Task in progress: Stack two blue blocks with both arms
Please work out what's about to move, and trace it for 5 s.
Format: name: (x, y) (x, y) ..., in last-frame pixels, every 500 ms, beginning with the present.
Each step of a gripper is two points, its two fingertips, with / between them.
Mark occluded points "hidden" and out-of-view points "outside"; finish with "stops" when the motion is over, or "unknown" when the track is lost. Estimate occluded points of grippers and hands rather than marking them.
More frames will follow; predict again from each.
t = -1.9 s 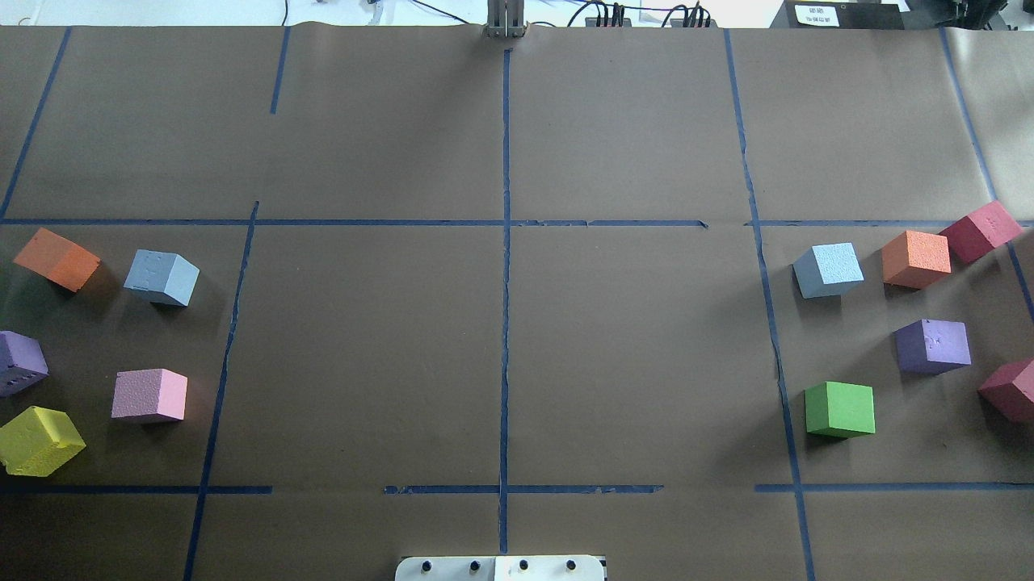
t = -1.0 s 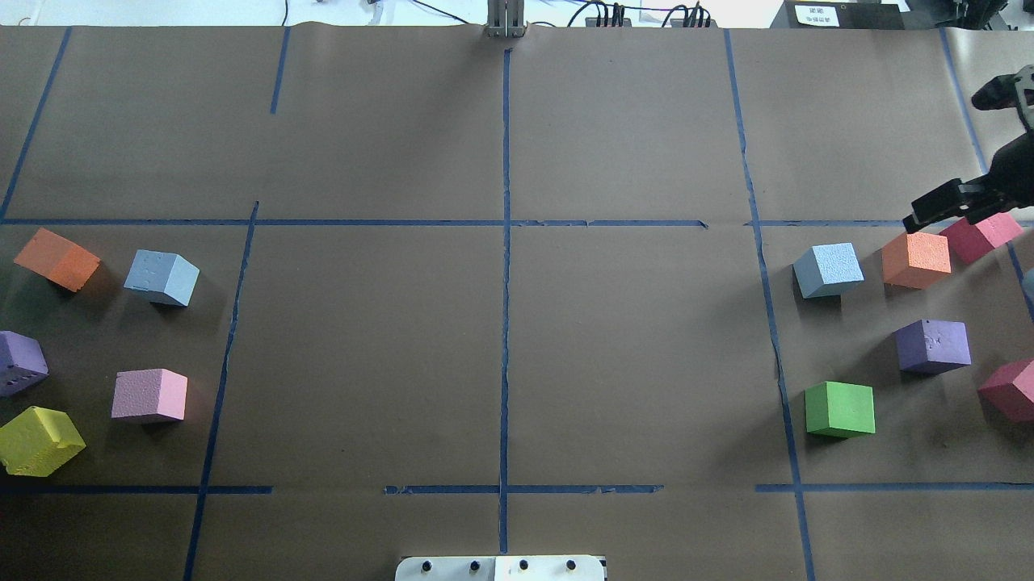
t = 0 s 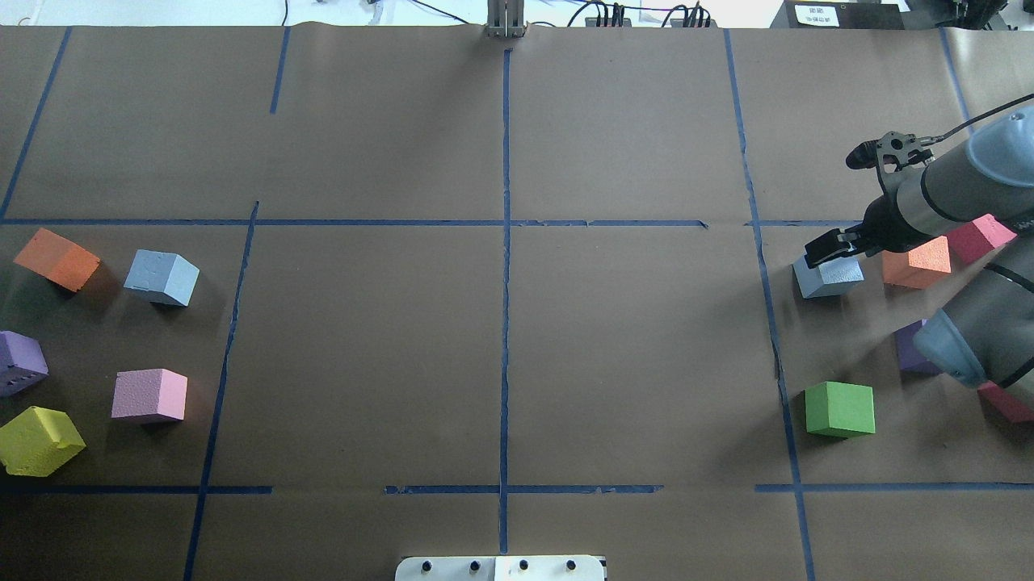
light blue block: (827, 270) (825, 268) (796, 258) (615, 256) (505, 256) (500, 260) (495, 264) stops
robot's right gripper: (808, 261)/(860, 250) (805, 277)/(856, 266) (774, 263)/(807, 256) (596, 248)/(632, 248) (472, 264)/(508, 269) (471, 273)/(506, 276) (466, 254)/(524, 257) (548, 170)/(610, 169) (797, 140)/(856, 124) outside outside

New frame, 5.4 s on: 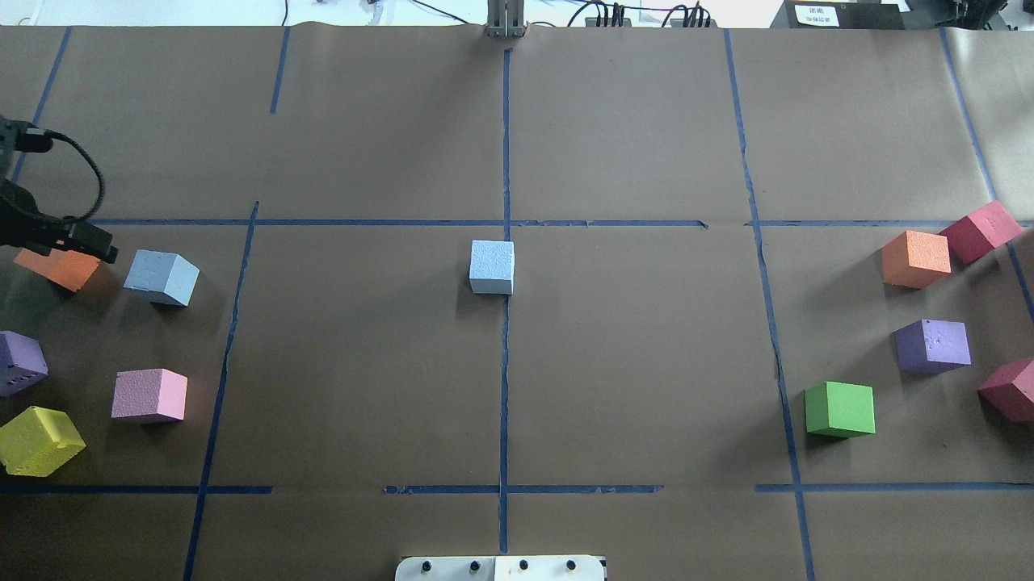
light blue block: (162, 278) (162, 278) (162, 278) (220, 260) (344, 230) (474, 248) (494, 258) stops
robot's left gripper: (48, 247)/(108, 254) (110, 275)/(168, 283) (134, 285)/(189, 293) (176, 272)/(212, 277) (328, 236)/(367, 237) (471, 258)/(512, 257) (480, 271)/(520, 271) (474, 269)/(515, 269) (449, 236)/(513, 234) (269, 178)/(334, 187) outside/(16, 206)

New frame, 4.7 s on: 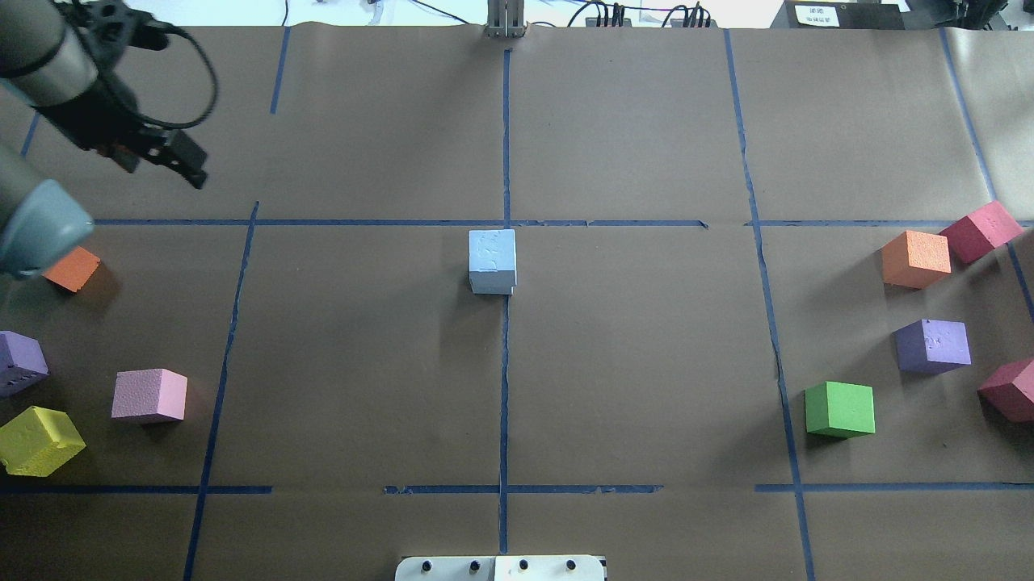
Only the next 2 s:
robot's left gripper: (140, 169)/(202, 184) outside outside outside outside

